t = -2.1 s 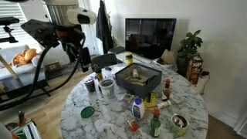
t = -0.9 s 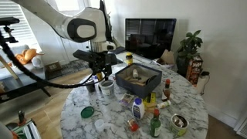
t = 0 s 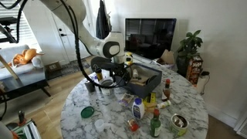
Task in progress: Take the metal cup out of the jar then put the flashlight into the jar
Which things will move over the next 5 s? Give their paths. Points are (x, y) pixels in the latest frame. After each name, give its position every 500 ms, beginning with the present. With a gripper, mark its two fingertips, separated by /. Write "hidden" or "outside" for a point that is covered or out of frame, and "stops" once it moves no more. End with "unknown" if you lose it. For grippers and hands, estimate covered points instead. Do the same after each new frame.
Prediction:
clear plastic jar: (107, 90) (107, 90) (107, 90) (107, 90) (107, 90) (107, 90) (105, 90) (103, 90) (106, 92) (111, 94) (115, 98)
silver metal cup: (107, 88) (107, 88) (107, 88) (107, 88) (107, 89) (107, 89) (105, 89) (103, 89) (106, 91) (111, 94) (115, 98)
gripper: (126, 85)/(115, 83) (123, 86)/(112, 83) (121, 86)/(110, 83) (119, 88)/(113, 85) (118, 88)/(110, 85) (114, 88)/(112, 87) (111, 85)/(110, 85) (108, 85)/(107, 84) (108, 84)/(107, 83) (112, 85)/(112, 85) (114, 87)/(114, 87)

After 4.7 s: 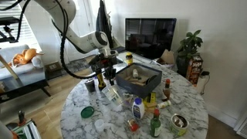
clear plastic jar: (113, 95) (116, 100) (116, 98) (115, 97) (117, 100) (118, 104) (118, 109) (113, 104) (111, 97) (118, 86) (120, 79)
silver metal cup: (113, 95) (116, 100) (115, 98) (114, 97) (116, 100) (117, 104) (117, 109) (113, 104) (111, 97) (117, 86) (118, 79)
gripper: (113, 85)/(113, 85) (114, 89)/(114, 89) (115, 91)/(115, 91) (111, 85)/(111, 85) (115, 87)/(115, 87) (116, 92)/(116, 92) (117, 95)/(116, 95) (114, 93)/(114, 93) (107, 83)/(107, 84) (111, 73)/(111, 73) (112, 67)/(112, 68)

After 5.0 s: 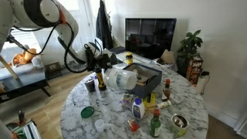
clear plastic jar: (120, 79) (119, 78) (112, 86) (109, 89) (115, 90) (111, 90) (107, 90) (107, 91) (105, 89) (104, 87) (106, 89)
silver metal cup: (118, 79) (103, 86) (91, 93) stops
gripper: (112, 67)/(112, 68) (110, 66)/(110, 67) (106, 71)/(106, 72) (104, 74)/(104, 75) (114, 73)/(114, 73) (115, 70)/(115, 70) (112, 76)/(112, 76) (114, 83)/(113, 83) (113, 84)/(112, 83) stops

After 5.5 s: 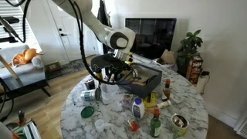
yellow and black flashlight: (100, 80) (100, 80) (100, 80) (100, 80) (100, 80) (100, 80) (100, 80) (100, 80) (101, 79) (102, 73) (101, 60)
gripper: (113, 85)/(109, 83) (112, 77)/(102, 73) (106, 70)/(95, 67) (104, 69)/(93, 68) (104, 68)/(93, 68) (105, 70)/(94, 69) (106, 71)/(95, 70) (105, 72)/(94, 72) (103, 73)/(96, 73) (104, 68)/(97, 68) (102, 52)/(94, 52)

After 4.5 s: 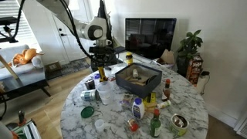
clear plastic jar: (105, 92) (105, 92) (105, 92) (105, 92) (106, 91) (110, 89) (107, 91) (105, 93) stops
yellow and black flashlight: (102, 73) (100, 60) (102, 66) (104, 74) (105, 82) (108, 86) (106, 88) (104, 90) stops
gripper: (104, 67)/(97, 67) (102, 51)/(94, 51) (104, 54)/(95, 53) (106, 67)/(98, 66) (107, 74)/(100, 73) (110, 79)/(103, 78) (108, 83)/(100, 81) (110, 80)/(99, 77) (117, 76)/(105, 73) (117, 83)/(106, 77) (116, 86)/(105, 81)

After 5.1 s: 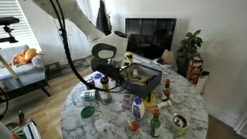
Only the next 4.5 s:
clear plastic jar: (106, 93) (106, 92) (105, 93) (105, 93) (105, 93) (105, 93) (105, 91) (105, 78) (109, 60) (122, 63)
yellow and black flashlight: (105, 90) (106, 90) (105, 90) (104, 91) (103, 91) (102, 90) (102, 88) (102, 75) (106, 58) (121, 62)
gripper: (116, 86)/(106, 80) (118, 84)/(107, 79) (119, 80)/(108, 75) (117, 87)/(107, 81) (116, 92)/(106, 87) (112, 93)/(108, 91) (111, 91)/(111, 91) (109, 79)/(108, 78) (113, 60)/(113, 60) (125, 65)/(124, 64)

